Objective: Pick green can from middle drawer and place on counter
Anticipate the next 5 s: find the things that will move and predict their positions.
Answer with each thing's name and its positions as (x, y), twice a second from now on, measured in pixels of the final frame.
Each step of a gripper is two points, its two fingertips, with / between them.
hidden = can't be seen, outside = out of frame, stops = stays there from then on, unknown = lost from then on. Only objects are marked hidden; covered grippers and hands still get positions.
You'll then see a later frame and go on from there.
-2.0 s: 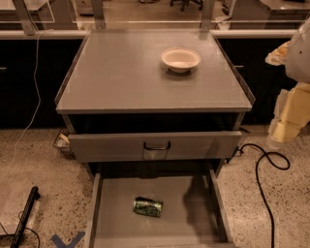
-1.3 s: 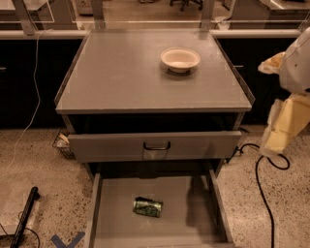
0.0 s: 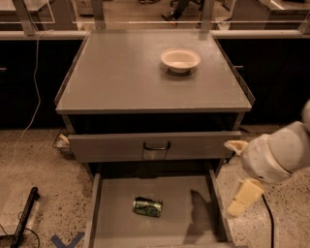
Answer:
robot gripper: (228, 215)/(225, 144) (214, 218)/(214, 150) (198, 222)/(201, 159) (178, 226)/(187, 169) (168, 227)/(182, 176) (174, 229)/(194, 180) (176, 230)/(198, 182) (170, 228)/(190, 181) (164, 224)/(183, 179) (158, 219)/(176, 177) (154, 219)/(173, 178)

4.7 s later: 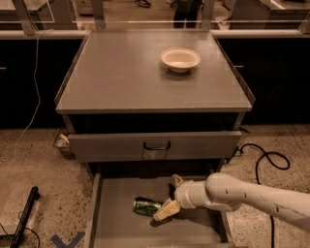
green can: (148, 207) (148, 207) (148, 207) (148, 207) (148, 207) (148, 207) (148, 206) (148, 206) (150, 203) (153, 200) (160, 185)
robot gripper: (155, 218)/(174, 176) (153, 219)/(172, 179) (150, 220)/(171, 182) (150, 225)/(170, 187) (149, 222)/(165, 193) (150, 216)/(161, 197) (151, 214)/(161, 198) (151, 214)/(161, 197) (154, 212)/(163, 194) (157, 210)/(165, 191) (164, 195)/(171, 173)

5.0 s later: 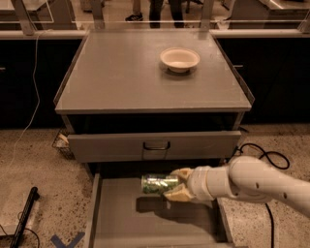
green can: (160, 185) (165, 166) (166, 158) (165, 148) (163, 125) (158, 96) (154, 79) (151, 75) (150, 79) (150, 82) (150, 82)
robot gripper: (164, 195)/(171, 173) (170, 175)/(176, 153) (171, 168)/(177, 144) (170, 159)/(175, 134) (169, 137)/(173, 111) (166, 106)/(170, 82) (161, 88)/(165, 67) (157, 84)/(162, 64) (156, 88)/(162, 68) (155, 90)/(162, 71) (155, 90)/(162, 71)

